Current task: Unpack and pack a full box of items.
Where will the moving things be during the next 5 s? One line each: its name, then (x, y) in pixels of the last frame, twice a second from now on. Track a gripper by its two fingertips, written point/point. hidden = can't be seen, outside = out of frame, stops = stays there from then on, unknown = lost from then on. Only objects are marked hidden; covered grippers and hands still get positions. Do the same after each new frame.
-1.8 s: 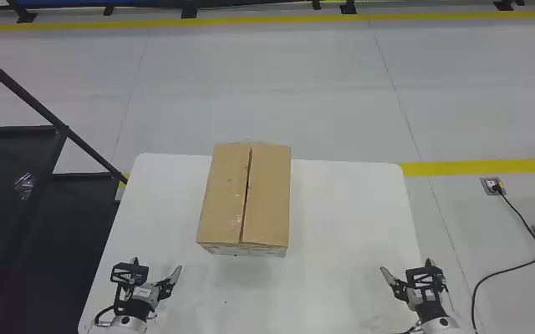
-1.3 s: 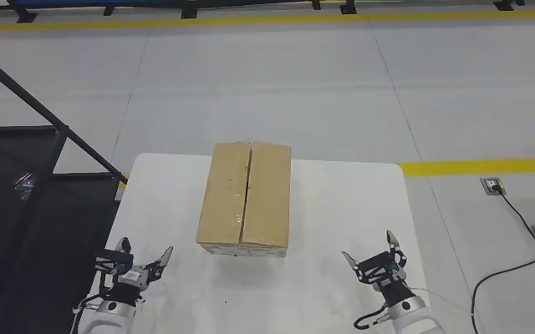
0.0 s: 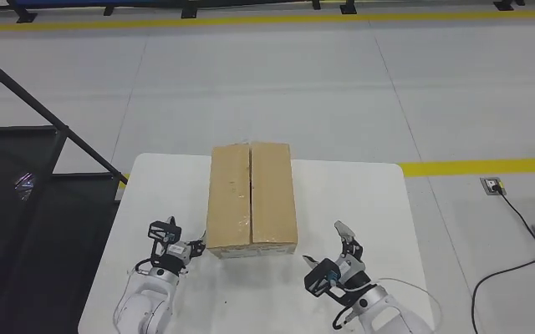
brown cardboard box: (252, 200) (262, 202) (269, 201) (270, 200) (270, 200) (273, 200) (276, 200) (279, 200) (280, 201) (281, 203) (284, 206)
robot's left gripper: (169, 218)/(215, 230) (198, 222)/(241, 244) (227, 226)/(268, 257) (144, 221)/(194, 230) (131, 228)/(180, 233) (134, 221)/(184, 228) (138, 218)/(187, 226) (142, 200)/(191, 209) (175, 174)/(219, 192) (183, 179)/(225, 200) (185, 187)/(228, 209)
robot's right gripper: (302, 259)/(342, 220) (296, 255)/(333, 215) (301, 253)/(342, 215) (270, 275)/(299, 232) (256, 262)/(272, 223) (279, 258)/(302, 221) (303, 253)/(335, 220) (297, 261)/(348, 218) (307, 260)/(359, 217) (330, 241)/(369, 215) (352, 217)/(359, 208)

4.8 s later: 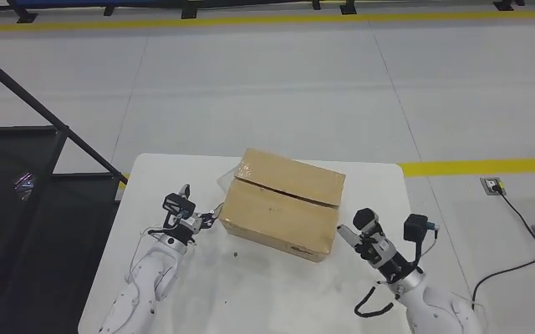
brown cardboard box: (283, 205) (285, 207) (286, 209) (286, 210) (287, 211) (287, 217) (282, 226) (272, 239) stops
robot's left gripper: (184, 184)/(227, 205) (189, 192)/(231, 215) (192, 202)/(235, 227) (167, 208)/(214, 226) (156, 212)/(203, 228) (155, 211)/(203, 227) (151, 211)/(200, 226) (148, 212)/(196, 225) (151, 217)/(198, 232) (175, 201)/(216, 224) (173, 194)/(214, 216)
robot's right gripper: (338, 229)/(361, 212) (350, 218)/(358, 210) (350, 205)/(361, 204) (346, 207)/(351, 206) (340, 227)/(340, 214) (328, 231)/(332, 220) (315, 240)/(315, 240) (301, 262)/(301, 261) (339, 282)/(325, 239) (366, 272)/(349, 230) (375, 278)/(358, 236)

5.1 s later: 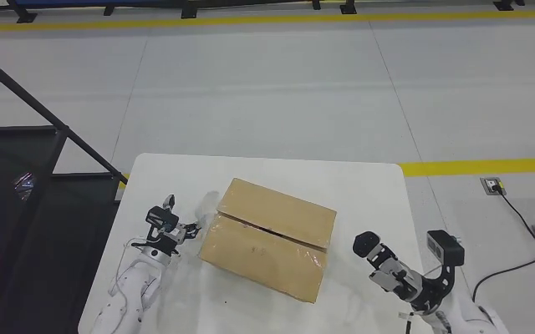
robot's left gripper: (168, 194)/(211, 215) (149, 209)/(195, 228) (146, 216)/(190, 235) (128, 223)/(174, 241) (144, 225)/(189, 249) (172, 224)/(213, 254) (183, 230)/(222, 263) (121, 227)/(173, 249) (108, 221)/(162, 240) (109, 220)/(160, 237) (114, 224)/(165, 242)
robot's right gripper: (375, 278)/(358, 236) (365, 267)/(348, 230) (361, 263)/(347, 228) (357, 257)/(351, 229) (353, 259)/(356, 241) (346, 261)/(352, 250) (369, 273)/(372, 247) (344, 302)/(362, 257) (343, 323)/(370, 276) (326, 317)/(359, 276) (304, 298)/(339, 260)

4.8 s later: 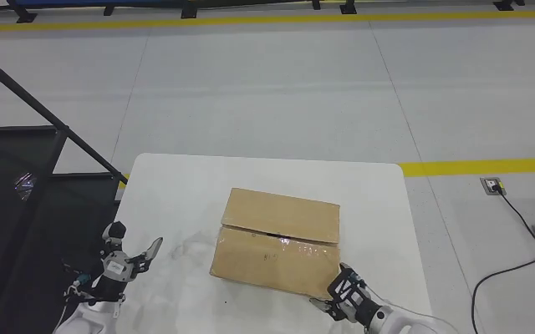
brown cardboard box: (278, 242) (270, 233) stops
robot's left gripper: (113, 222)/(163, 240) (114, 224)/(165, 242) (97, 221)/(152, 234) (93, 227)/(149, 238) (106, 223)/(160, 240) (157, 239)/(200, 283) (169, 249)/(207, 292) (164, 246)/(204, 285) (170, 246)/(209, 287) (169, 246)/(208, 287) (167, 250)/(206, 290)
robot's right gripper: (309, 305)/(343, 266) (295, 291)/(331, 254) (314, 293)/(346, 255) (327, 265)/(333, 238) (330, 298)/(313, 252) outside/(306, 322) outside/(306, 284) (329, 303)/(305, 264) (316, 228)/(303, 244) (308, 194)/(304, 207) (305, 159)/(312, 173)

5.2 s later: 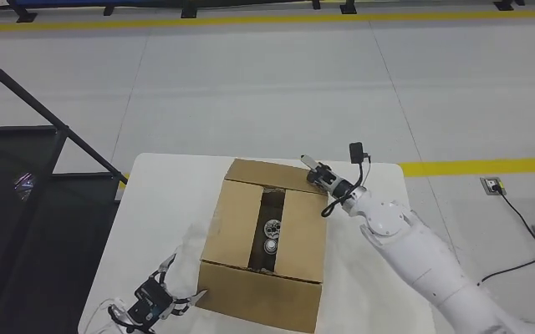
robot's left gripper: (170, 251)/(208, 292) (167, 250)/(207, 291) (123, 246)/(172, 269) (123, 249)/(173, 272) (132, 250)/(182, 281) (156, 236)/(206, 273) (127, 227)/(184, 253) (111, 234)/(168, 255) (99, 251)/(154, 257) (132, 237)/(180, 253) (156, 215)/(198, 233)
robot's right gripper: (303, 156)/(312, 173) (304, 158)/(302, 166) (254, 211)/(269, 218) (244, 207)/(261, 221) (239, 203)/(243, 217) (207, 207)/(214, 210) (215, 218)/(212, 214) (276, 229)/(258, 214) (268, 225)/(263, 217) (275, 228)/(267, 217) (282, 230)/(273, 220)

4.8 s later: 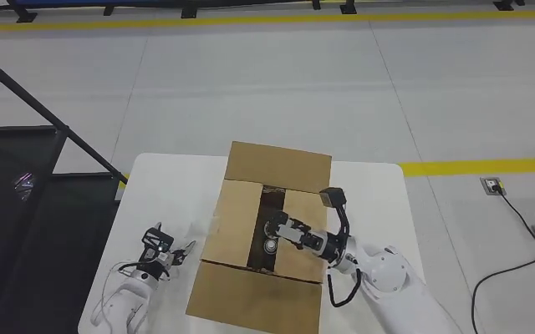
robot's left gripper: (155, 222)/(197, 243) (138, 210)/(185, 221) (128, 216)/(175, 223) (120, 232)/(168, 239) (114, 243)/(163, 253) (131, 238)/(177, 256) (142, 239)/(184, 265) (152, 235)/(190, 264) (167, 216)/(202, 243) (127, 209)/(173, 219) (120, 215)/(166, 218)
robot's right gripper: (280, 230)/(271, 220) (284, 228)/(275, 220) (283, 226)/(274, 220) (259, 208)/(262, 221) (238, 200)/(251, 218) (229, 200)/(244, 217) stops

